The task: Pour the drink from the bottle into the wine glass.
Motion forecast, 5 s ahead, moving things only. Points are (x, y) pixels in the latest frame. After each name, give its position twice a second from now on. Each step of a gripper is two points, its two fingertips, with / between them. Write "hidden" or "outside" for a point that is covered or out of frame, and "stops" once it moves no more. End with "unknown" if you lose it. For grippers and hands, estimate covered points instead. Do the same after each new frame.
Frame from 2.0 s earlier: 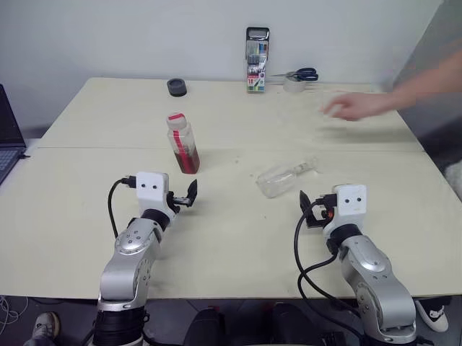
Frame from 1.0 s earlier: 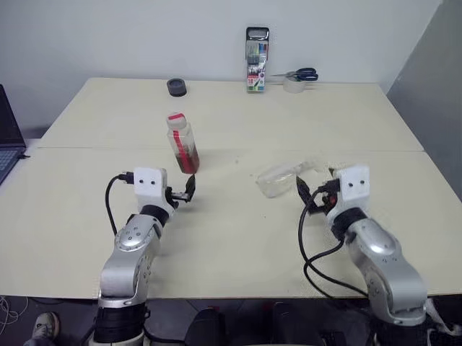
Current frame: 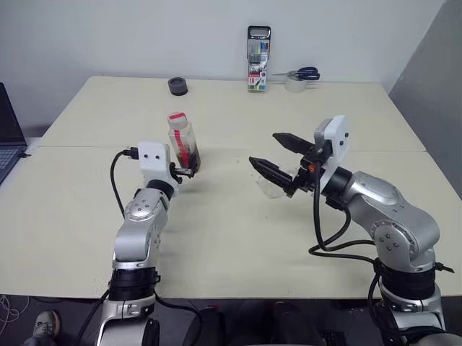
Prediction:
clear bottle with red stripe: (184, 146) (184, 146) (184, 146) (184, 146) (184, 146) (183, 146) (184, 146) (182, 146) (189, 146) (227, 146) (238, 153)
white cap with red stripe: (177, 120) (177, 120) (177, 120) (177, 120) (176, 120) (175, 120) (176, 120) (174, 119) (184, 118) (229, 113) (241, 121)
left gripper: (158, 149)/(196, 151) (160, 141)/(198, 144) (163, 134)/(200, 136) (164, 129)/(201, 131) (167, 124)/(195, 125) (165, 124)/(192, 125) (163, 126)/(195, 127) (166, 126)/(191, 128) (177, 126)/(200, 129) (232, 126)/(245, 137) (244, 133)/(256, 144)
right gripper: (249, 157)/(272, 135) (250, 159)/(274, 136) (251, 160)/(275, 138) (251, 161)/(276, 138) (253, 160)/(277, 139) (253, 160)/(278, 139) (254, 160)/(279, 138) (254, 158)/(280, 137) (252, 153)/(279, 132) (240, 130)/(269, 110) (236, 126)/(261, 110)

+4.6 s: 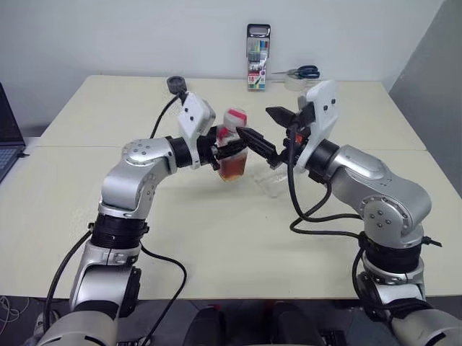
clear bottle with red stripe: (232, 151) (240, 153) (247, 156) (249, 158) (249, 160) (249, 161) (251, 162) (249, 173) stops
white cap with red stripe: (235, 119) (243, 122) (250, 124) (251, 124) (250, 124) (250, 125) (252, 127) (250, 135) (246, 131) (249, 132) (249, 137)
left gripper: (238, 130)/(250, 142) (246, 133)/(257, 145) (253, 136)/(264, 147) (256, 137)/(266, 150) (257, 140)/(265, 154) (259, 142)/(265, 158) (262, 141)/(269, 157) (264, 151)/(268, 170) (262, 148)/(265, 166) (263, 149)/(268, 167) (264, 152)/(267, 172)
right gripper: (235, 128)/(266, 109) (236, 125)/(260, 110) (237, 123)/(254, 112) (236, 125)/(254, 111) (234, 130)/(259, 110) (234, 133)/(261, 110) (236, 130)/(253, 113) (242, 149)/(248, 125) (254, 162)/(265, 127) (234, 141)/(255, 112) (236, 144)/(246, 123)

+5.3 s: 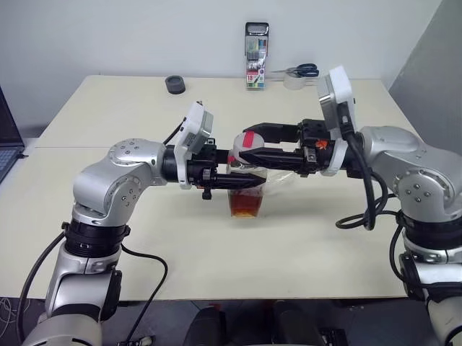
clear bottle with red stripe: (246, 180) (248, 177) (249, 173) (250, 171) stops
white cap with red stripe: (249, 144) (250, 140) (252, 136) (253, 133) (249, 133) (250, 133) (251, 132) (255, 133) (274, 111) (315, 144) (334, 195)
left gripper: (264, 159)/(266, 180) (264, 156)/(268, 175) (265, 152)/(269, 171) (265, 150)/(270, 168) (263, 149)/(268, 167) (263, 149)/(268, 167) (264, 148)/(269, 166) (267, 149)/(272, 168) stops
right gripper: (238, 154)/(243, 130) (239, 149)/(250, 122) (240, 145)/(258, 114) (242, 143)/(263, 110) (258, 141)/(280, 110) (237, 151)/(256, 117) (235, 139)/(248, 116) (237, 138)/(246, 117) (255, 111)/(266, 95) (301, 140)/(316, 133) (321, 187)/(341, 185)

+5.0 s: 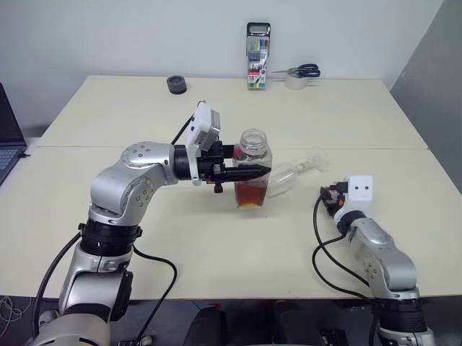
clear bottle with red stripe: (252, 170) (252, 168) (249, 161) (198, 117) (174, 135) (166, 146) (166, 148) stops
left gripper: (267, 151)/(271, 169) (266, 149)/(271, 168) (261, 142)/(269, 159) (191, 99)/(214, 104) (161, 117)/(184, 119) (154, 135)/(178, 138) (163, 155)/(188, 161) (172, 174)/(198, 185) (203, 170)/(225, 190) (216, 172)/(235, 195) (229, 173)/(245, 200)
right gripper: (321, 187)/(341, 185) (313, 191)/(349, 187) (295, 170)/(326, 154) (259, 164)/(279, 133) (253, 156)/(272, 125) (255, 158)/(275, 128) (267, 171)/(288, 141) (279, 184)/(301, 153) (302, 180)/(321, 150) (301, 180)/(310, 149) (300, 180)/(299, 147)

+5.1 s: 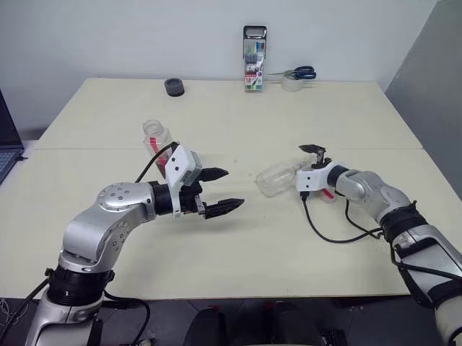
clear wine glass: (289, 177) (288, 173) (250, 120) (244, 126) (240, 148) (241, 152) stops
left gripper: (229, 173)/(245, 200) (227, 175)/(243, 202) (195, 185)/(218, 205) (180, 194)/(208, 208) (181, 185)/(209, 199) (183, 183)/(212, 196) (180, 178)/(209, 190) (152, 169)/(184, 172) (141, 155)/(176, 160) (145, 141)/(178, 145) (149, 139)/(183, 143)
right gripper: (299, 179)/(298, 146) (298, 169)/(298, 155) (248, 136)/(257, 133) (232, 146)/(243, 144) (232, 165)/(243, 163) (231, 169)/(246, 164) (231, 179)/(254, 165) (268, 201)/(288, 173) (254, 196)/(273, 163) (256, 191)/(276, 159) (258, 188)/(279, 159)

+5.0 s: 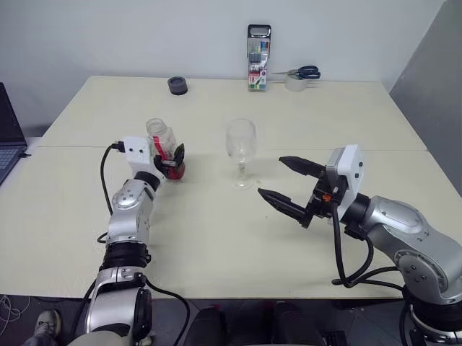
clear bottle with red stripe: (165, 150) (172, 122) (184, 92) (197, 102) (202, 101) (205, 96) (205, 93) (205, 91) (206, 89) (208, 87) (200, 82)
left gripper: (149, 139)/(183, 143) (163, 112)/(191, 120) (183, 81)/(205, 94) (204, 87)/(209, 109) (213, 85)/(212, 110) (217, 79)/(213, 104) (217, 78)/(211, 101) (216, 76)/(209, 100) (216, 74)/(210, 98) (218, 71)/(212, 95) (204, 71)/(220, 87)
right gripper: (258, 188)/(279, 159) (259, 178)/(282, 148) (260, 162)/(285, 133) (264, 153)/(291, 128) (266, 152)/(294, 129) (269, 155)/(297, 134) (269, 157)/(298, 136) (269, 158)/(298, 137) (269, 161)/(297, 139) (267, 162)/(296, 140) (265, 162)/(293, 138)

